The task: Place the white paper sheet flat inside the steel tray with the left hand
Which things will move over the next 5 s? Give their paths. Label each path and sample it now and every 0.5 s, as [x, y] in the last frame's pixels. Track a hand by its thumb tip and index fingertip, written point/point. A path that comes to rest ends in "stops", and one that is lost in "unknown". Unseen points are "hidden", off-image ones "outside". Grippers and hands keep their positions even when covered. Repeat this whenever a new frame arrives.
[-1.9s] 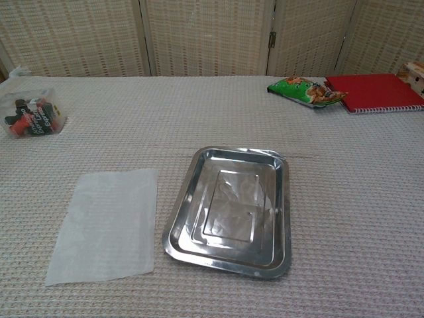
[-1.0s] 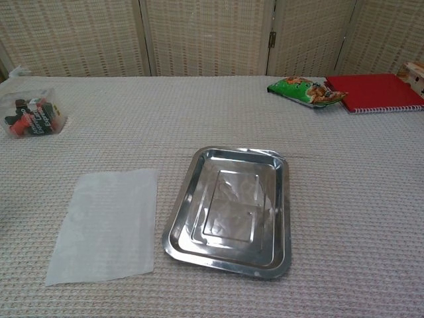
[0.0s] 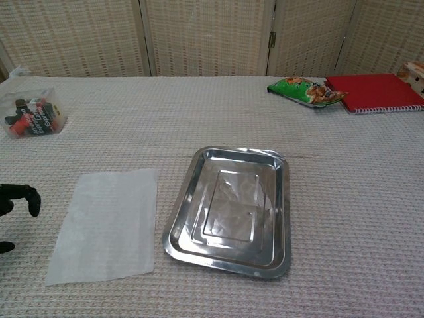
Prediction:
white paper sheet: [109, 226] [109, 226] [109, 226] [113, 227] [112, 218] [106, 188] [140, 166] [193, 207] [216, 213] [229, 210] [234, 205]
robot hand: [13, 246]/[35, 215] [34, 240]/[52, 216] [66, 233]/[81, 207] [74, 242]/[94, 215] [72, 229]/[83, 216] [60, 189]/[75, 174] [91, 168]/[107, 152] [156, 201]/[168, 188] [183, 209]/[191, 199] [195, 208]/[203, 198] [202, 202]/[225, 181]

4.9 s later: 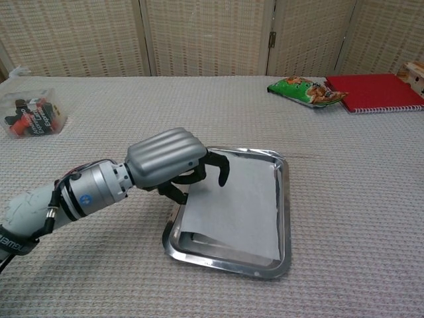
white paper sheet: [233, 204] [237, 208] [248, 206] [256, 204] [262, 205] [267, 208] [267, 208] [267, 208] [267, 208] [259, 208] [249, 207]
robot hand: [201, 202]/[221, 185] [206, 201]/[240, 161] [217, 198]/[256, 158] [227, 192]/[269, 155] [215, 176]/[258, 143] [196, 168]/[236, 139] [212, 181]/[252, 176] [229, 200]/[264, 198] [228, 210]/[255, 211] [222, 214]/[245, 215] [215, 212]/[234, 214]

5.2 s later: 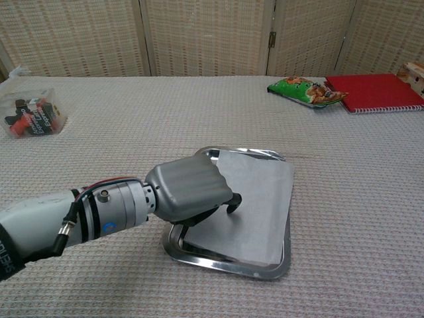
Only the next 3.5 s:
white paper sheet: [244, 207] [235, 207] [233, 209] [231, 210] [228, 214] [228, 221] stops
steel tray: [232, 211] [232, 211] [232, 212] [231, 212] [228, 215] [227, 222] stops
robot hand: [212, 211]/[229, 212] [203, 209]/[219, 211] [200, 213]/[217, 214] [199, 214]/[216, 215] [197, 218]/[213, 218] [201, 224]/[215, 227] [213, 173]/[252, 160] [89, 125]/[156, 69]

